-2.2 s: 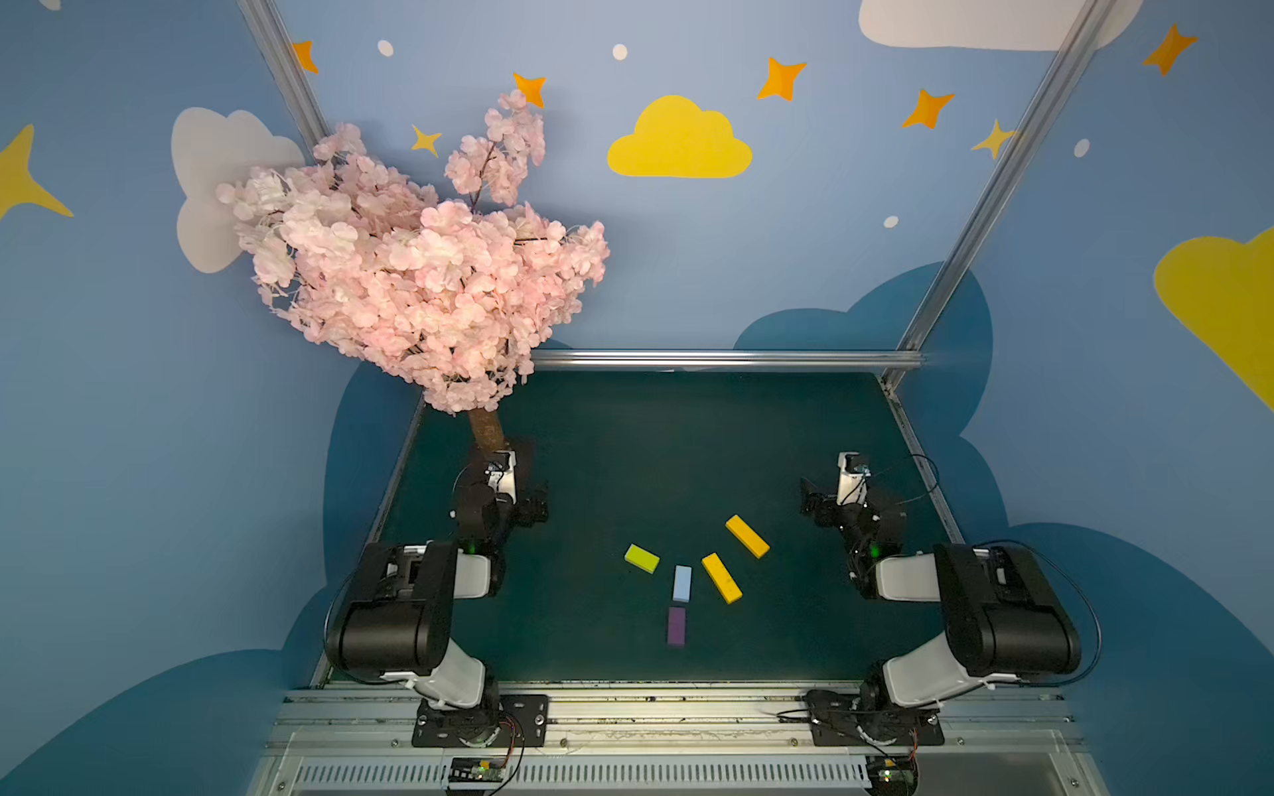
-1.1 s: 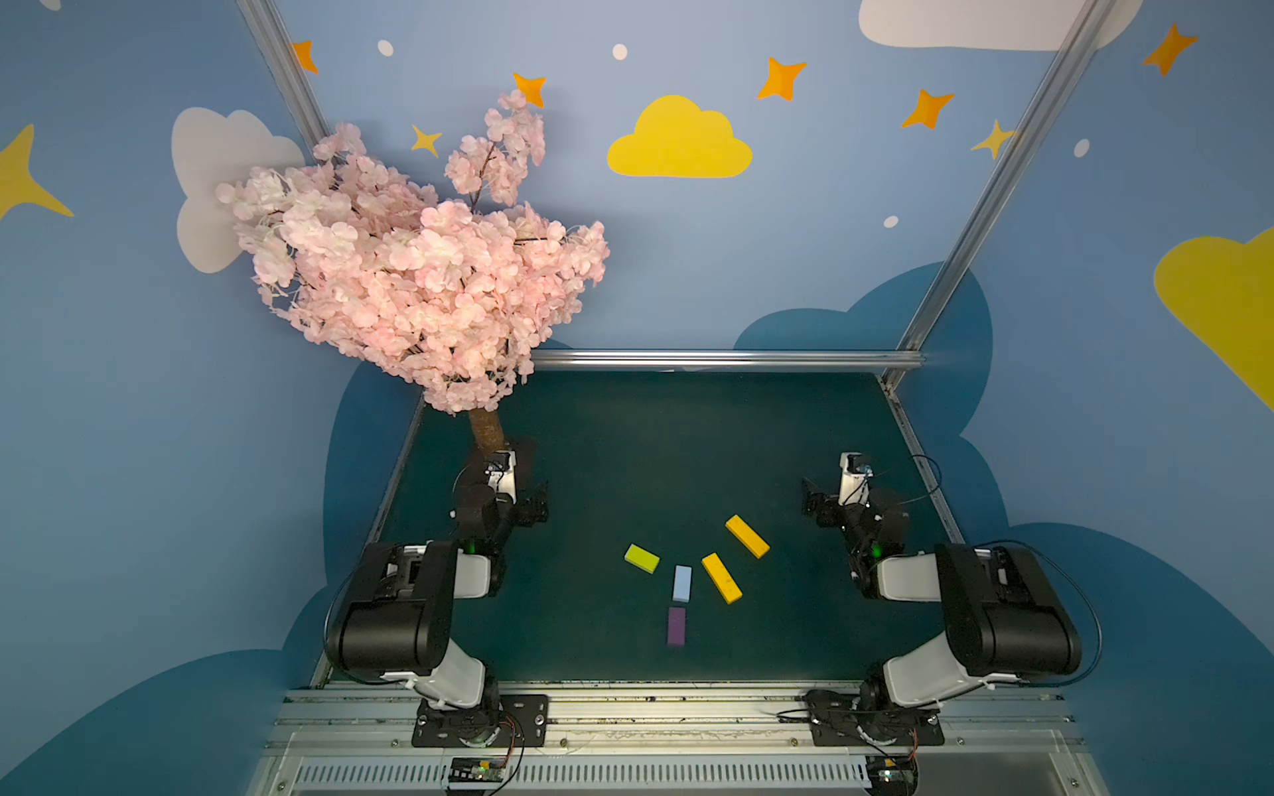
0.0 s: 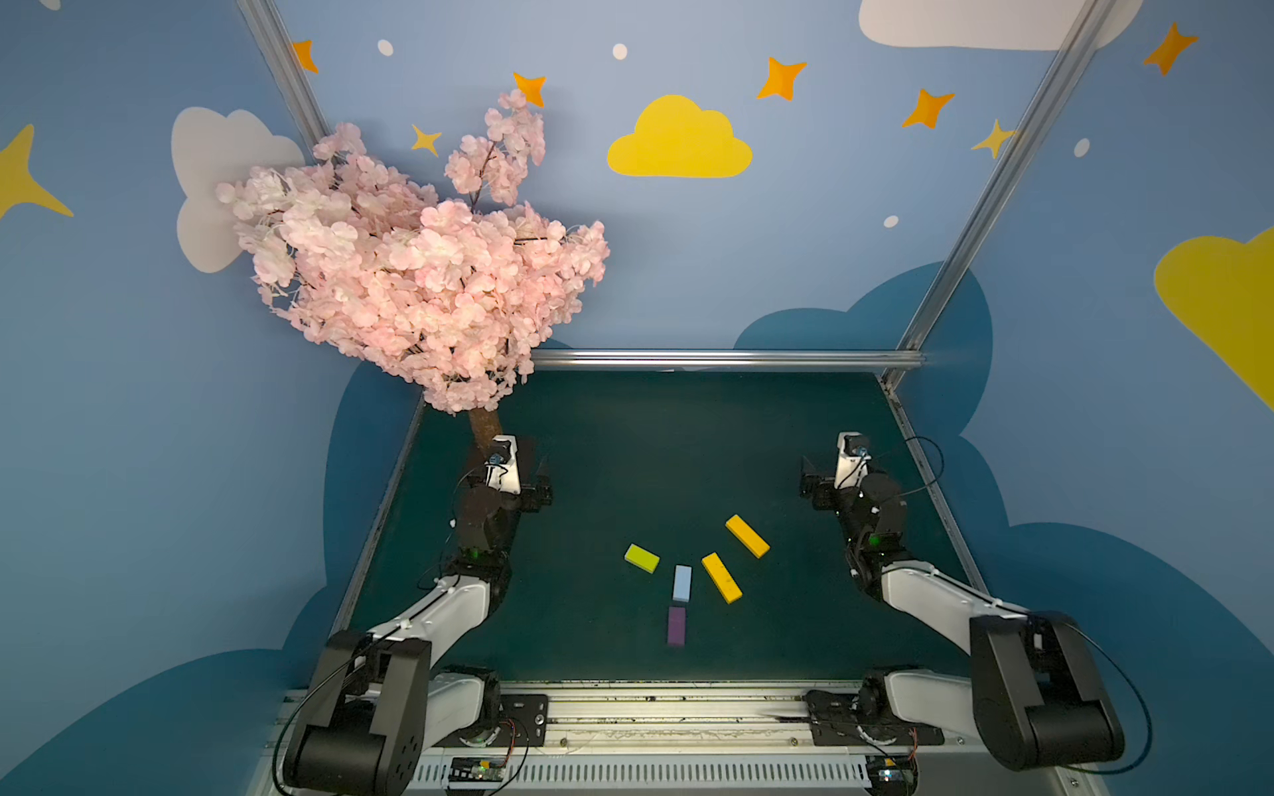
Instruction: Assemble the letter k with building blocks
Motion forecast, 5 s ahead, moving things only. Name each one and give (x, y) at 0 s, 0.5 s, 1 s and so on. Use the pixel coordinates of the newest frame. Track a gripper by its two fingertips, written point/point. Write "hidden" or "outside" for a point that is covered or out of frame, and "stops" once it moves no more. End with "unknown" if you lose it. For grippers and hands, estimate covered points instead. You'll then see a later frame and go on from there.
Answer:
left gripper: (551, 499)/(549, 480) (569, 444)/(559, 416) (598, 437)/(604, 413) (612, 423)/(620, 402) (617, 412)/(627, 385) (623, 483)/(643, 464) (627, 542)/(653, 529) (628, 555)/(652, 538) (626, 564)/(647, 543) stops
right gripper: (802, 494)/(802, 464) (778, 462)/(780, 432) (743, 468)/(727, 440) (724, 480)/(702, 453) (721, 484)/(699, 455) (724, 487)/(707, 458) (730, 490)/(717, 462) stops

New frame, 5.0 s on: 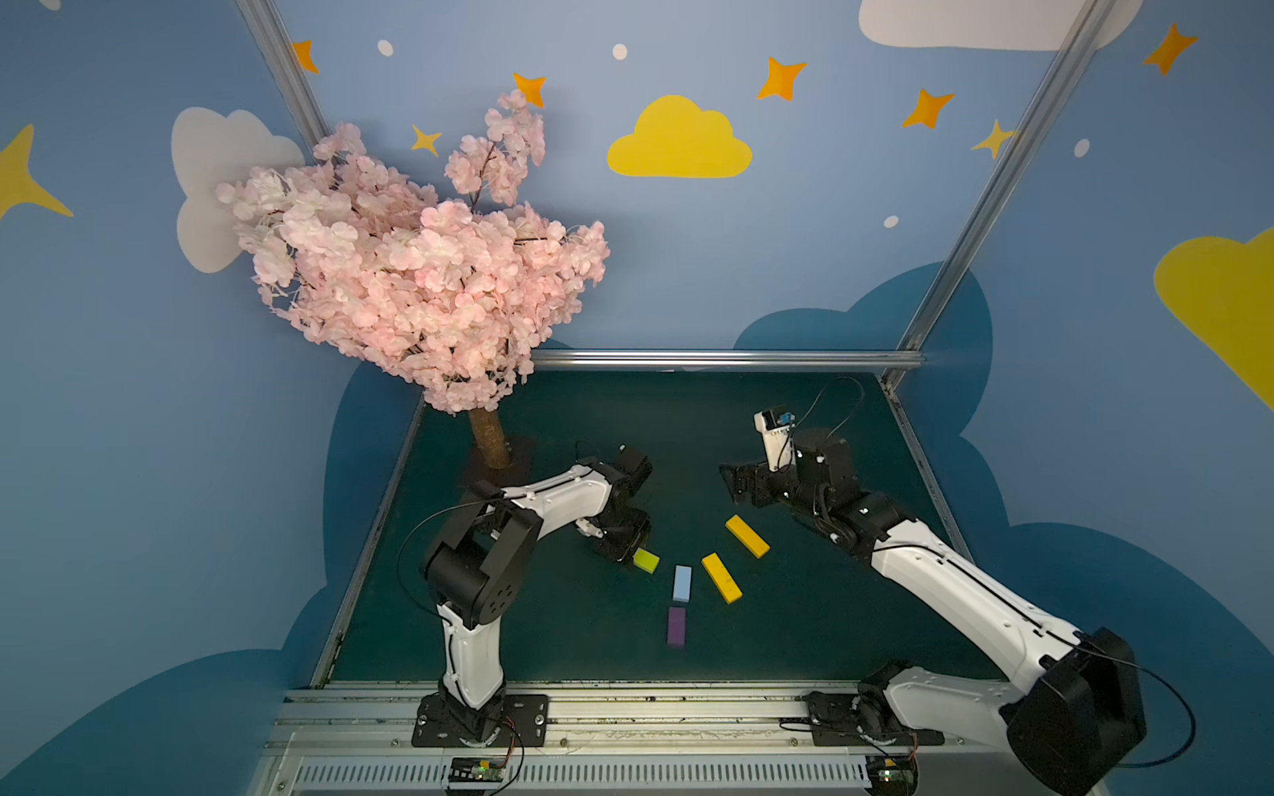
lime green block: (643, 559) (651, 545) (645, 515) stops
light blue block: (683, 585) (683, 585) (683, 585) (683, 585) (683, 585) (683, 585) (683, 585) (683, 585) (682, 583) (670, 570) (651, 551)
left gripper: (629, 561)/(641, 547) (637, 545)/(651, 531) (633, 507)/(651, 499) (625, 499)/(643, 497) (627, 505)/(650, 503) (635, 496)/(657, 490) (629, 486)/(639, 467) (611, 482)/(605, 448) stops
right gripper: (733, 497)/(719, 470) (731, 499)/(719, 470) (731, 499)/(719, 470) (729, 501)/(717, 472) (729, 501)/(717, 472) (718, 523)/(703, 496) (706, 554)/(687, 532) (698, 584)/(676, 574) (694, 589)/(672, 590) (680, 570)/(660, 573) (662, 551)/(642, 554)

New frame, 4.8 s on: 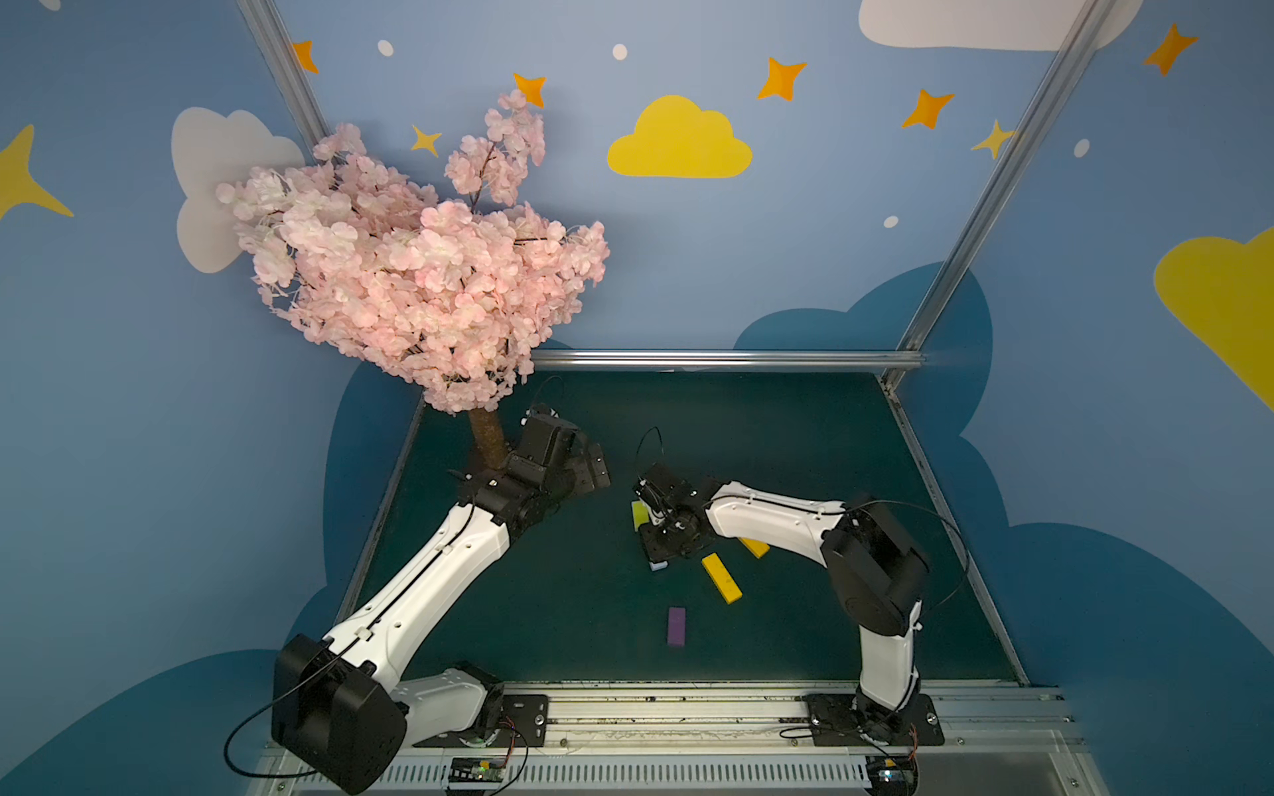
purple block: (677, 627) (677, 627) (677, 627) (677, 627) (677, 627) (677, 627) (677, 627) (676, 627) (675, 627) (664, 611) (650, 585)
left gripper: (607, 484)/(601, 450) (607, 484)/(601, 449) (607, 483)/(599, 447) (607, 482)/(598, 446) (614, 490)/(609, 460) (641, 510)/(646, 490) (663, 562)/(680, 550) (660, 615)/(686, 613) (662, 621)/(685, 619) (652, 605)/(672, 603) (641, 577)/(661, 577)
right gripper: (665, 553)/(645, 557) (659, 549)/(639, 551) (657, 547)/(637, 549) (659, 546)/(635, 548) (683, 532)/(657, 531) (731, 515)/(710, 510) (771, 512)/(758, 496) (788, 503)/(784, 477) (788, 510)/(784, 485) (784, 513)/(780, 488) (778, 513)/(772, 491)

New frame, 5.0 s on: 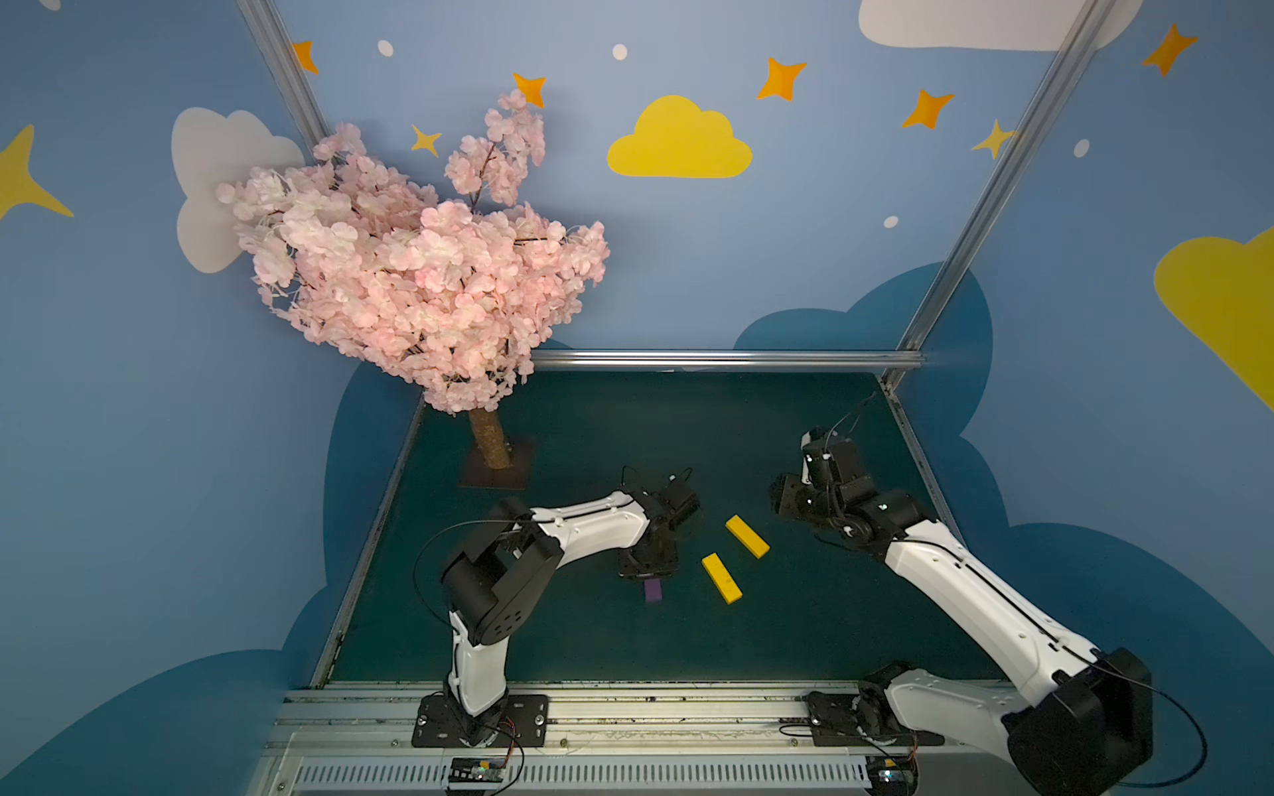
left gripper: (641, 577)/(661, 577) (635, 569)/(655, 569) (633, 569)/(657, 569) (624, 563)/(652, 560) (593, 540)/(607, 526) stops
right gripper: (778, 513)/(772, 492) (774, 513)/(768, 490) (768, 515)/(762, 493) (744, 524)/(736, 506) (686, 533)/(677, 523) (669, 545)/(661, 539) (659, 550)/(653, 544) (661, 538)/(654, 532) (663, 529)/(655, 523) stops

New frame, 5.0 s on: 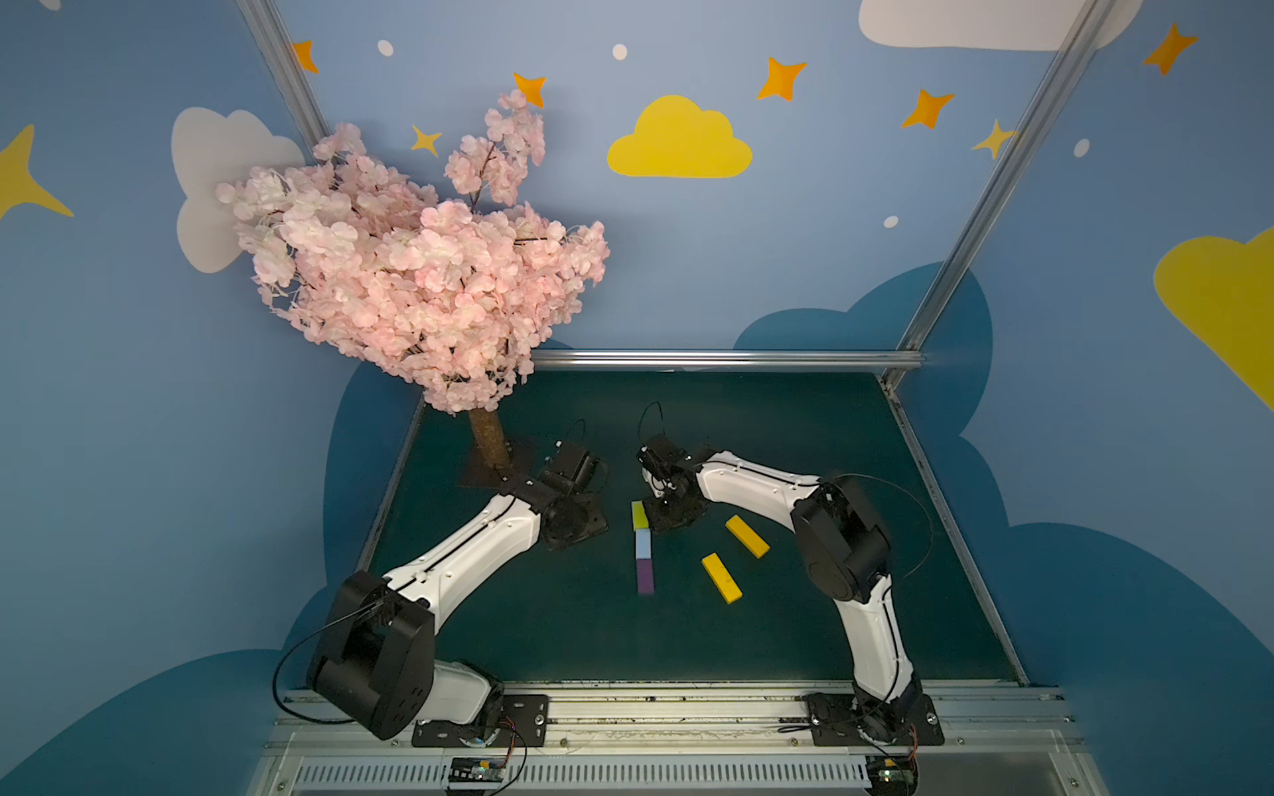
long yellow block: (721, 577) (721, 577) (721, 577) (721, 576) (712, 556) (685, 507) (678, 514) (681, 520) (679, 521) stops
left gripper: (591, 537)/(605, 523) (594, 536)/(606, 521) (611, 528)/(608, 504) stops
right gripper: (657, 527)/(649, 521) (695, 527)/(684, 520) (729, 556)/(707, 554) (737, 570)/(712, 575) (720, 552)/(702, 556) (694, 501)/(677, 499) (688, 510)/(670, 506) (689, 520)/(673, 513) (689, 523)/(674, 513) (681, 518)/(665, 507) (683, 519)/(665, 507)

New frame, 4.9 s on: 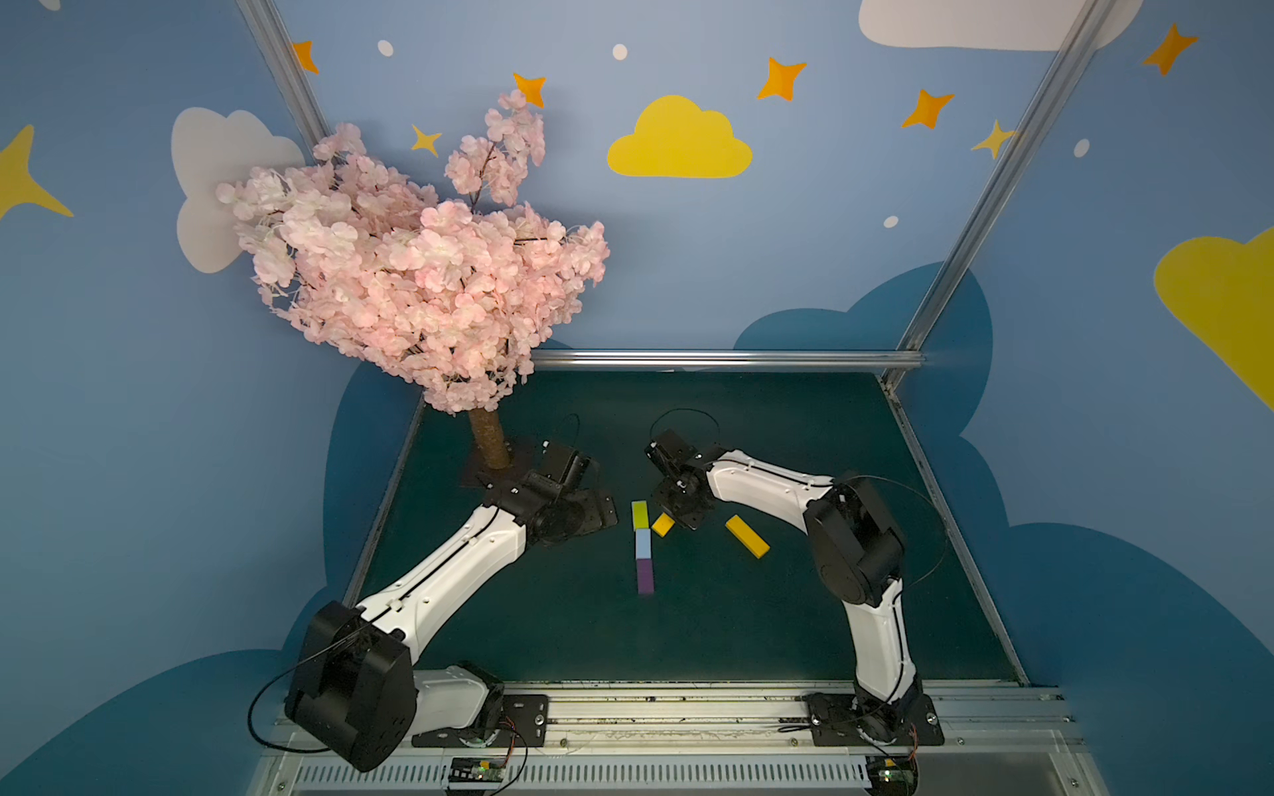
long yellow block: (746, 535) (746, 535) (746, 535) (746, 535) (746, 535) (746, 535) (744, 538) (732, 550) (706, 556) (683, 552) (677, 559)
right gripper: (683, 519)/(665, 507) (687, 517)/(664, 502) (691, 515)/(663, 497) (726, 497)/(711, 483) (760, 522)/(729, 528) (755, 525)/(734, 534) (753, 533)/(733, 540) (743, 546)/(725, 555) (718, 554)/(703, 564) (695, 552)/(681, 562) (689, 559)/(675, 567)

